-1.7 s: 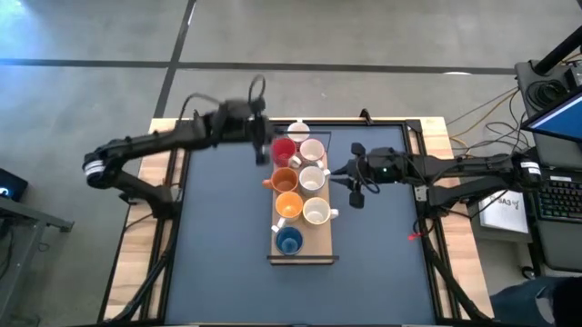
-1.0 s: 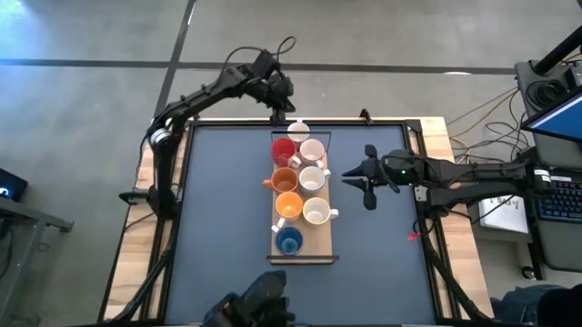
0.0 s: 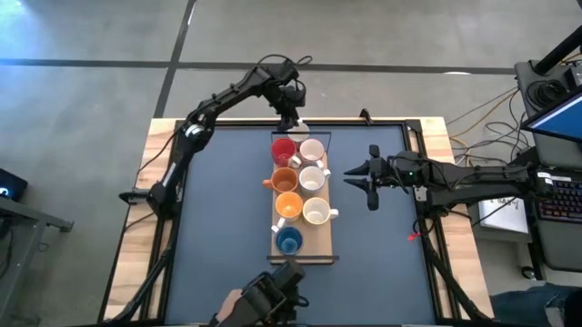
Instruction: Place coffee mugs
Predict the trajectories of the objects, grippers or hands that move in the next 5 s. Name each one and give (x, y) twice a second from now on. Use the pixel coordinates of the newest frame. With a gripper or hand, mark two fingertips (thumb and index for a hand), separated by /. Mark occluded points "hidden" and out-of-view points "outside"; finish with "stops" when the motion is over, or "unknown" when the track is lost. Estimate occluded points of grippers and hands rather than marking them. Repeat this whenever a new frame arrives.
white patterned mug: (298, 133) (298, 133) (298, 132) (297, 132) (296, 132) (294, 128) (280, 118) (269, 114) (262, 126) (256, 138) (247, 171)
human hand: (256, 313)/(255, 290) (253, 311)/(251, 287) (252, 310)/(249, 287) (251, 310)/(249, 287) (251, 310)/(249, 288) (248, 310)/(246, 287) (236, 311)/(234, 287) (223, 312)/(223, 288) outside outside outside
robot's left gripper: (297, 121)/(297, 126) (294, 121)/(295, 126) (293, 122)/(293, 126) (292, 126)/(292, 129) (293, 126)/(293, 126) (293, 120)/(293, 120) (278, 109)/(278, 109) (269, 102)/(269, 102) (259, 102)/(259, 102) (249, 115)/(249, 115) (238, 156)/(238, 156)
robot's right gripper: (344, 179)/(344, 174) (344, 179)/(344, 174) (344, 178)/(344, 172) (344, 177)/(344, 172) (344, 176)/(344, 171) (344, 176)/(344, 171) (344, 176)/(344, 171) (344, 176)/(344, 171) (344, 176)/(344, 171) (344, 186)/(344, 181) (346, 204)/(345, 198)

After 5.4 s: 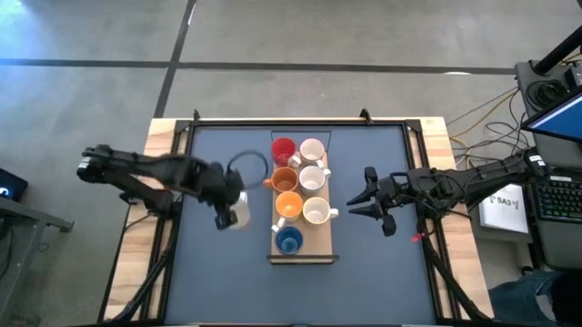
white patterned mug: (238, 213) (236, 245) (240, 242) stops
robot's left gripper: (235, 201)/(235, 201) (234, 234)/(234, 234) (239, 231)/(239, 231) (238, 230)/(238, 232) (238, 230)/(238, 232) (244, 223)/(245, 234) (244, 216)/(244, 227) (238, 203)/(240, 216) (231, 193)/(236, 205) stops
robot's right gripper: (349, 211)/(347, 205) (350, 212)/(348, 206) (346, 213)/(344, 207) (336, 215)/(334, 210) (332, 221)/(330, 215) (324, 223)/(322, 217) (303, 238)/(302, 232) (269, 251)/(269, 244) (248, 258)/(248, 251) (236, 258)/(235, 252) (236, 262)/(235, 256)

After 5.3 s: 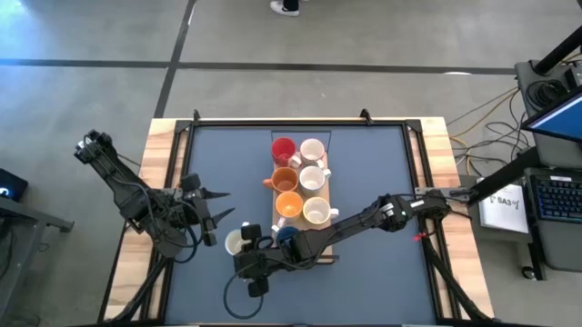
white patterned mug: (239, 242) (239, 242) (239, 242) (239, 242) (239, 242) (239, 242) (240, 243) (241, 244) (244, 249) (249, 256) (249, 256)
robot's left gripper: (231, 195)/(235, 207) (231, 196)/(235, 209) (233, 212)/(234, 225) (227, 240)/(226, 251) (224, 235)/(224, 241) (223, 239)/(223, 240) (230, 225)/(230, 225) (231, 226)/(231, 226) (235, 245)/(235, 245) (234, 257)/(234, 257) (234, 260)/(234, 260)
robot's right gripper: (235, 262)/(234, 256) (234, 256)/(234, 250) (242, 258)/(242, 251) (262, 266)/(261, 259) (275, 289)/(275, 284) (276, 304)/(275, 299) (273, 314)/(273, 309) (272, 319)/(270, 314) (270, 316)/(269, 312) (264, 295)/(263, 290) (250, 279)/(250, 274)

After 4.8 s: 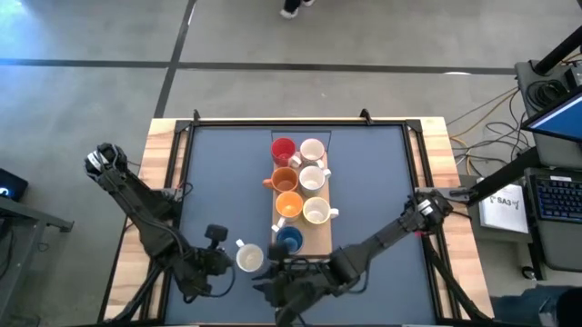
white patterned mug: (249, 256) (249, 256) (250, 258) (252, 266) (252, 267) (254, 267) (256, 267) (259, 275) (262, 282) (265, 284) (266, 286)
robot's left gripper: (233, 264)/(233, 264) (240, 233)/(240, 233) (244, 241)/(244, 241) (245, 255)/(245, 255) (247, 265)/(247, 265) (248, 271)/(248, 271) (243, 232)/(243, 232) (251, 256)/(251, 256) (251, 262)/(251, 262) (252, 265)/(252, 265) (252, 269)/(252, 269)
robot's right gripper: (254, 284)/(254, 279) (248, 274)/(247, 270) (251, 273)/(251, 269) (255, 274)/(254, 270) (262, 297)/(258, 282) (273, 314)/(269, 297) (271, 310)/(269, 293) (262, 300)/(261, 283) (266, 304)/(262, 289) (272, 309)/(268, 294) (270, 302)/(269, 298)

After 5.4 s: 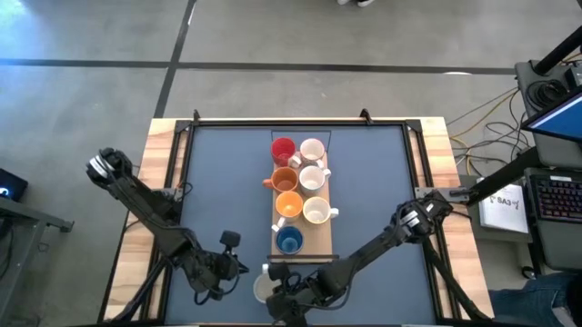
white patterned mug: (267, 287) (269, 294) (292, 268) (334, 230) (356, 227) (346, 237) (335, 235) (332, 235) stops
robot's left gripper: (248, 271)/(248, 271) (243, 270)/(243, 270) (243, 270)/(243, 270) (248, 258)/(248, 258) (255, 246)/(255, 246) (256, 240)/(256, 240) stops
robot's right gripper: (268, 304)/(268, 303) (273, 315)/(272, 315) (292, 305)/(292, 304) (342, 232)/(342, 232) (355, 245)/(355, 245) (347, 255)/(347, 255) (335, 252)/(335, 251) (331, 252)/(331, 251) (330, 254)/(330, 254) (329, 254)/(329, 254) (325, 253)/(325, 246)

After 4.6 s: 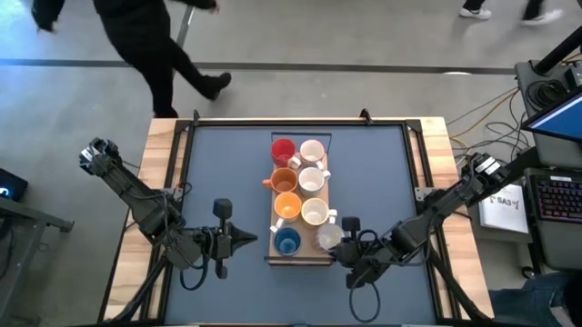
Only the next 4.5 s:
white patterned mug: (328, 236) (328, 234) (329, 234) (328, 235) (323, 236) (318, 237) stops
robot's left gripper: (257, 237)/(257, 237) (257, 237)/(257, 237) (258, 236)/(258, 236) (258, 236)/(258, 236) (258, 236)/(258, 236) (259, 237)/(259, 237) (261, 234)/(261, 234) (268, 217)/(268, 217) (271, 199)/(271, 199) (267, 191)/(267, 191)
robot's right gripper: (328, 253)/(328, 252) (325, 254)/(324, 246) (336, 245)/(335, 240) (352, 233)/(352, 233) (338, 239)/(338, 239) (332, 240)/(332, 240) (330, 238)/(330, 238) (336, 225)/(336, 225) (331, 201)/(331, 201) (326, 184)/(326, 184)

